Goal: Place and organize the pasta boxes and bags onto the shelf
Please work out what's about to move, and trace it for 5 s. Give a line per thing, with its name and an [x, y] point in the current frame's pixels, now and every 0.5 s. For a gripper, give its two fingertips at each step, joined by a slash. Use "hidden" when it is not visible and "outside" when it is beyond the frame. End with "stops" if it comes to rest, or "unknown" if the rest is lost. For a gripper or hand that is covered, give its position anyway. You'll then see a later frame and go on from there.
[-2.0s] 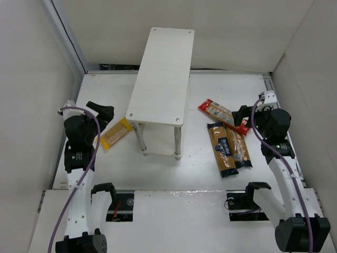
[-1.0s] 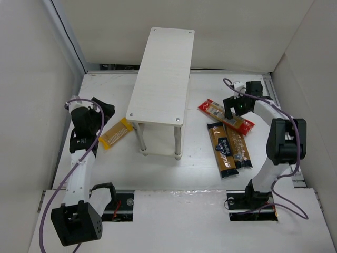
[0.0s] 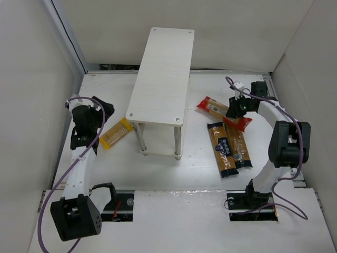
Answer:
red spaghetti bag: [224, 113] [200, 105] [172, 122] [166, 126] stops
yellow spaghetti bag: [121, 130] [120, 130] [119, 131] [119, 131] [119, 131] [119, 131] [119, 131] [119, 130] [108, 122] [107, 96] [133, 87]
robot's left gripper: [99, 118]/[111, 105] [103, 116]/[116, 105] [105, 107]/[121, 100] [107, 125]/[121, 118] [107, 129]/[121, 121] [108, 115]/[123, 117] [114, 123]/[130, 124] [122, 122]/[129, 122] [105, 119]/[108, 118] [104, 94]/[106, 92] [135, 86]/[136, 84]
robot's right gripper: [226, 115]/[228, 113] [192, 106]/[193, 103] [173, 119]/[176, 107] [201, 113]/[207, 103] [203, 115]/[209, 105] [202, 118]/[206, 110] [203, 121]/[207, 113] [206, 119]/[210, 112] stops

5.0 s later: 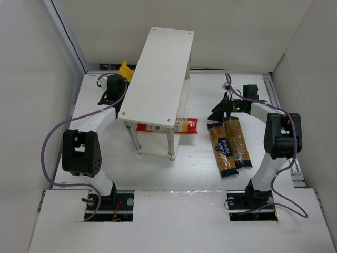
red spaghetti bag: [166, 126] [175, 125] stops
yellow spaghetti bag: [134, 87] [151, 92] hidden hidden hidden hidden [174, 103] [175, 100] stops
white two-tier shelf: [157, 89] [167, 90] stops
robot's left gripper: [136, 86]/[136, 84] [153, 90]/[153, 88] [165, 102]/[170, 91] [152, 106]/[163, 94] [142, 100]/[158, 95] [148, 115]/[163, 114] [144, 120]/[160, 120] [140, 112]/[155, 112] [133, 109]/[148, 107] [116, 118]/[132, 108] [111, 119]/[126, 107]
robot's right gripper: [208, 118]/[212, 111] [209, 117]/[213, 111] [209, 117]/[213, 110] [201, 118]/[205, 111] [191, 110]/[199, 105] [192, 109]/[192, 109] [198, 100]/[198, 100] [199, 98]/[199, 97] [212, 100]/[222, 93] [232, 131]/[249, 131] [229, 138]/[245, 138]

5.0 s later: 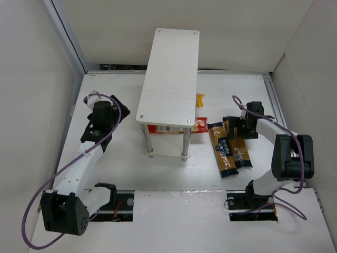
dark blue spaghetti bag: [237, 142] [219, 116] [197, 86] [176, 64] [172, 71] [169, 77] stops
dark blue spaghetti bag: [222, 150] [222, 150] [222, 150] [222, 150] [222, 150] [222, 150] [222, 150] [222, 150] [222, 150] [217, 123] [208, 80]
robot's left gripper: [111, 119]/[126, 107] [108, 119]/[123, 107] [109, 120]/[124, 108] [109, 124]/[123, 112] [109, 126]/[122, 113] [108, 128]/[120, 115] [104, 122]/[117, 109] [116, 123]/[130, 111] [107, 104]/[122, 92] [100, 102]/[115, 89] [100, 110]/[115, 97]
robot's right gripper: [229, 138]/[245, 138] [233, 133]/[237, 133] [234, 75]/[239, 73] [171, 60]/[174, 56] [163, 70]/[166, 65] [158, 89]/[165, 67] [213, 74]/[235, 65] [219, 136]/[236, 133] [213, 146]/[229, 143] [220, 142]/[224, 142] [231, 83]/[236, 81]

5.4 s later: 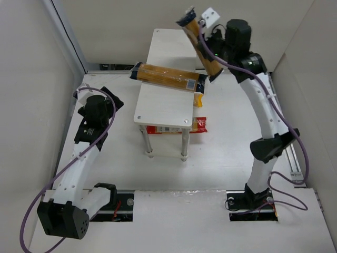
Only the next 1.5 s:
dark blue spaghetti bag: [201, 45] [179, 46] [172, 53] [172, 54]
robot's right gripper: [197, 45]/[201, 40] [170, 46]/[174, 41] [159, 58]/[166, 42] [196, 38]/[222, 20]

